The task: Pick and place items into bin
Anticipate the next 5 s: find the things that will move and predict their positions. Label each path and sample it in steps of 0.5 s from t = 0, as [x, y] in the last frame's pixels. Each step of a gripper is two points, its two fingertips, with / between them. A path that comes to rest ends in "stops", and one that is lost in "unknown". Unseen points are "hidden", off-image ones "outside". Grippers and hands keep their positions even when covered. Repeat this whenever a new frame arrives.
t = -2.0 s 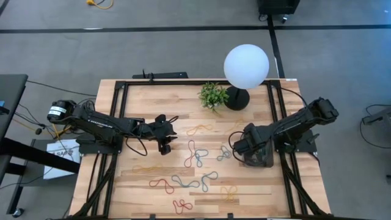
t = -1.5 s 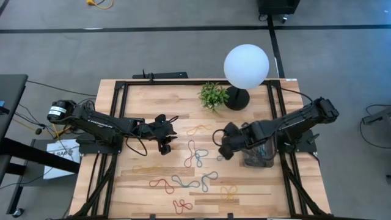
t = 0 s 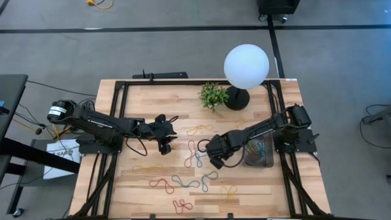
robot's left gripper: [177, 134]/[178, 137] [177, 134]/[177, 137] [176, 134]/[177, 137] [176, 134]/[177, 137] [176, 134]/[177, 137] [177, 135]/[177, 138] [185, 140]/[185, 143] [197, 153]/[197, 156] [199, 155]/[198, 157] [198, 156]/[198, 156] [194, 139]/[194, 139]
robot's right gripper: [224, 155]/[224, 155] [234, 138]/[234, 138] [248, 139]/[248, 139] [264, 147]/[264, 147] [258, 155]/[258, 155] [253, 150]/[256, 149] [236, 132]/[239, 130] [227, 131]/[229, 129] [224, 133]/[227, 131] [204, 150]/[205, 146] [200, 149]/[201, 145]

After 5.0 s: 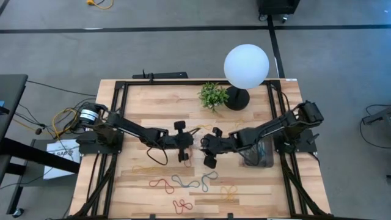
blue rubber band: hidden hidden hidden [200, 141] hidden hidden hidden hidden [255, 147] stops
robot's right gripper: [200, 149]/[201, 145] [195, 142]/[197, 139] [194, 142]/[195, 141] [198, 144]/[198, 144] [221, 136]/[221, 136] [258, 137]/[258, 137] [262, 146]/[264, 145] [248, 136]/[251, 134] [226, 133]/[228, 131] [222, 138]/[224, 136] [223, 140]/[225, 139]

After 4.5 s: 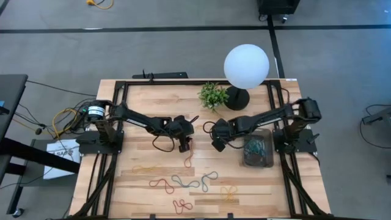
yellow rubber band: [199, 130] [199, 130] [199, 130] [199, 130] [199, 130] [199, 130] [199, 130] hidden hidden [193, 154] [194, 154]
robot's left gripper: [191, 134]/[192, 138] [191, 134]/[192, 138] [193, 133]/[193, 138] [192, 133]/[193, 138] [192, 133]/[193, 138] [192, 131]/[193, 135] [194, 132]/[195, 136] [194, 135]/[194, 135] [195, 148]/[195, 148] [195, 153]/[195, 153] [194, 153]/[194, 153]
robot's right gripper: [222, 138]/[224, 136] [223, 140]/[225, 139] [221, 139]/[221, 139] [251, 138]/[251, 138] [259, 148]/[261, 147] [241, 134]/[243, 133] [220, 133]/[223, 131] [219, 134]/[222, 132] [200, 154]/[200, 151] [195, 157]/[195, 154] [196, 155]/[197, 152]

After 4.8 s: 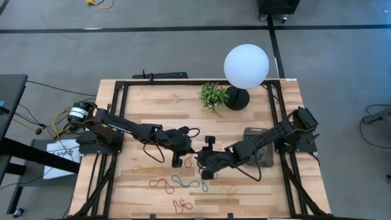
translucent gray plastic bin: [258, 147] [258, 147] [258, 147] [258, 147] [258, 147] [261, 144] [264, 141] [266, 137] stops
robot's left gripper: [195, 152]/[195, 152] [194, 153]/[194, 153] [195, 152]/[195, 152] [194, 144]/[194, 144] [192, 138]/[192, 142] [189, 138]/[189, 142] stops
robot's right gripper: [195, 157]/[195, 153] [197, 154]/[197, 151] [196, 152]/[196, 151] [197, 154]/[197, 154] [203, 138]/[203, 138] [245, 135]/[245, 135] [265, 143]/[265, 143] [268, 142]/[268, 142] [251, 146]/[251, 146] [248, 133]/[248, 133] [260, 138]/[260, 138]

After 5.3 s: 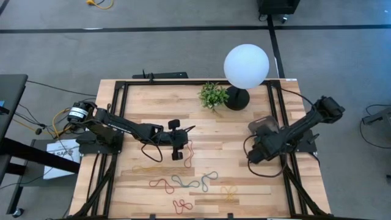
yellow rubber band: [147, 169] [147, 169] [147, 169] [147, 169] [147, 169] [147, 169] hidden hidden hidden hidden [172, 172]
translucent gray plastic bin: [266, 137] [265, 143] [261, 144] stops
robot's left gripper: [187, 138]/[188, 142] [187, 138]/[188, 142] [187, 138]/[188, 142] [187, 139]/[188, 142] [178, 148]/[178, 152] [163, 162]/[163, 166] [159, 165]/[159, 169] [159, 167]/[160, 170] [160, 169]/[161, 172] [167, 174]/[167, 174] [175, 168]/[175, 168]
robot's right gripper: [273, 137]/[273, 137] [275, 142]/[277, 141] [256, 149]/[259, 147] [244, 142]/[247, 140] [251, 144]/[254, 142] [223, 147]/[226, 145] [204, 150]/[206, 147] [201, 143]/[203, 140] [182, 157]/[183, 153] [177, 160]/[177, 156] [171, 172]/[170, 168]

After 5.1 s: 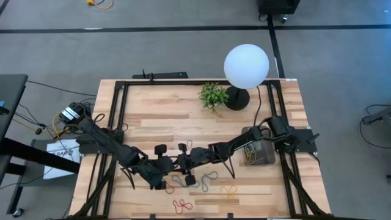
yellow rubber band: [172, 172] [172, 171] [172, 171] [180, 152] hidden hidden hidden [248, 143] [248, 143] hidden [250, 142]
robot's left gripper: [175, 168]/[175, 168] [172, 164]/[172, 164] [172, 165]/[172, 165] [168, 159]/[169, 162] [167, 158]/[168, 162] [167, 158]/[167, 161] [167, 157]/[168, 160] [167, 157]/[168, 160] [167, 157]/[168, 160] [167, 157]/[168, 160] [165, 168]/[165, 172]
robot's right gripper: [171, 172]/[170, 168] [174, 172]/[173, 168] [173, 168]/[173, 168] [175, 150]/[175, 150] [195, 132]/[195, 132] [244, 131]/[244, 131] [260, 143]/[261, 142] [273, 146]/[274, 145] [267, 147]/[268, 146] [251, 147]/[253, 146] [208, 165]/[208, 163]

